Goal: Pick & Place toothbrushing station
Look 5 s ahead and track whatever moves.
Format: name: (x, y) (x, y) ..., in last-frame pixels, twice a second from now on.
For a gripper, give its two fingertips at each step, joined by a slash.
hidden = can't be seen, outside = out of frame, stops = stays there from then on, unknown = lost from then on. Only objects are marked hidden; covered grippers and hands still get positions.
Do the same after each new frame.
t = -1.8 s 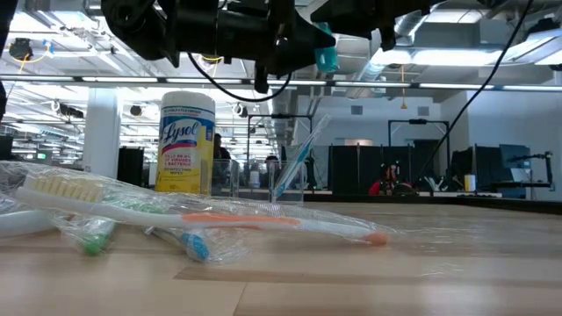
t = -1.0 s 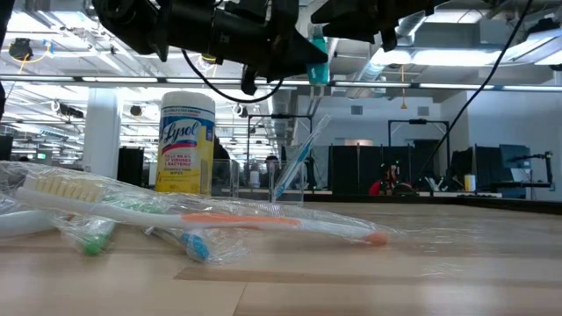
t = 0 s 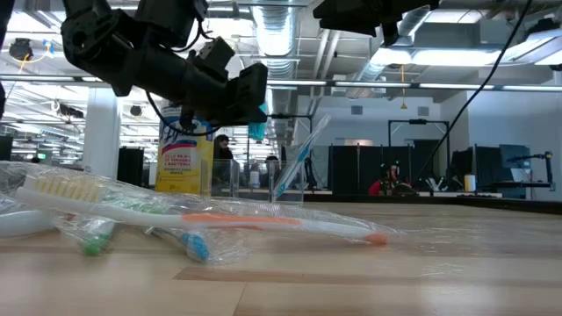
small teal mouthwash bottle: (258, 115) (256, 124) (254, 136) (254, 140) (254, 141) (256, 141) (256, 142) (257, 142) (259, 143) stops
robot's left gripper: (258, 120)/(263, 119) (255, 126)/(260, 125) (255, 146)/(260, 145) (253, 147)/(259, 146) (254, 148)/(260, 147) (255, 149)/(265, 147) (256, 149)/(265, 148) (256, 149)/(266, 148) (258, 150)/(268, 148) stops

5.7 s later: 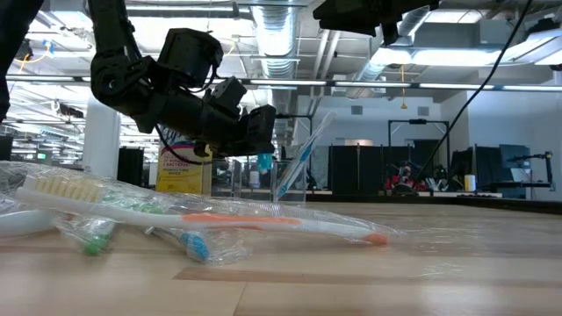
small teal mouthwash bottle: (263, 147) (258, 165) (255, 177) stops
robot's left gripper: (264, 151)/(273, 150) (261, 152)/(276, 149) (264, 124)/(278, 120) (284, 96)/(295, 85) (287, 82)/(296, 68) (286, 77)/(295, 62) stops
robot's right gripper: (314, 17)/(319, 25) (314, 18)/(319, 26) (314, 19)/(319, 26) (328, 33)/(331, 39) (389, 11)/(381, 25) outside outside/(560, 5) outside outside outside outside

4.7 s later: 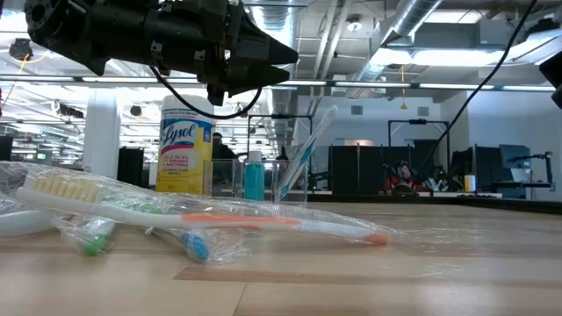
small teal mouthwash bottle: hidden hidden hidden hidden (508, 122) (385, 45) (302, 3) (286, 10) (277, 13) (273, 14) (271, 12)
robot's left gripper: (289, 75)/(296, 59) (289, 75)/(296, 59) (289, 75)/(296, 59) (289, 75)/(296, 59) (291, 71)/(297, 54) (301, 37)/(295, 12) (297, 18)/outside (292, 6)/outside outside outside outside
robot's right gripper: outside outside/(560, 111) outside/(558, 140) outside (505, 77)/(486, 89) outside outside outside outside outside outside

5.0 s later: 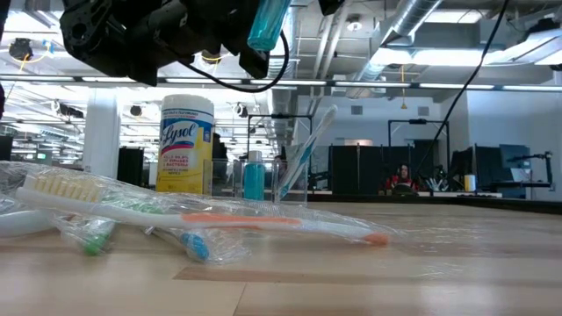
small teal mouthwash bottle: (271, 12) (278, 51) (266, 80) (262, 99) (268, 114) (267, 117) (276, 130) (275, 139) (273, 141) stops
robot's left gripper: outside (290, 37)/(288, 28) (273, 71)/(277, 67) (260, 99)/(264, 97) (269, 105)/(274, 103) (267, 109)/(272, 108) (275, 121)/(280, 120) (274, 130)/(279, 129) (271, 132)/(276, 132) stops

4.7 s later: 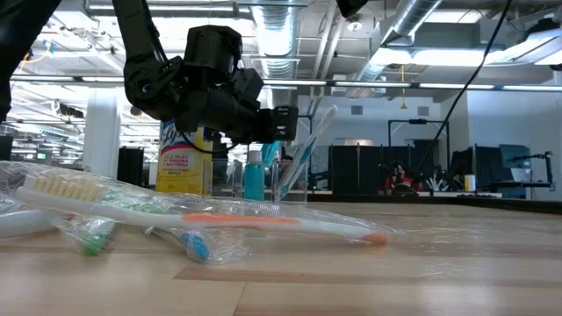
small teal mouthwash bottle: (273, 144) (269, 153) (257, 175) stops
robot's left gripper: (270, 135)/(278, 135) (270, 136)/(278, 136) (269, 138)/(285, 138) (270, 137)/(286, 136) (276, 132)/(292, 131) (273, 96)/(286, 93) (251, 79)/(252, 68) (204, 88)/(189, 70) (136, 115)/(111, 99) (75, 145)/(45, 135) (58, 175)/(19, 173)

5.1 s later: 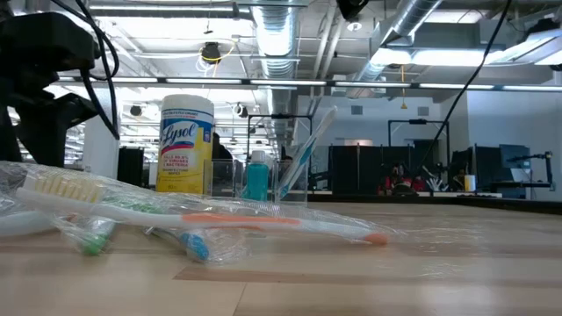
wrapped green and white toothbrush: (92, 202) (92, 202) (98, 169) (104, 136) (131, 97) (180, 70) (214, 78) (241, 83) (241, 77) (239, 82) (239, 81)
robot's left gripper: (58, 175)/(19, 174) (53, 194)/(23, 197) (44, 194)/(43, 194) (61, 152)/(61, 152) (101, 104)/(101, 104) (148, 76)/(148, 76) (197, 91)/(197, 91) (214, 78)/(214, 78) (215, 72)/(215, 72) stops
robot's right gripper: outside outside outside outside outside outside (300, 23)/(295, 30) (306, 45)/(301, 46) (302, 65)/(296, 64) (286, 115)/(278, 110) (284, 120)/(283, 119)

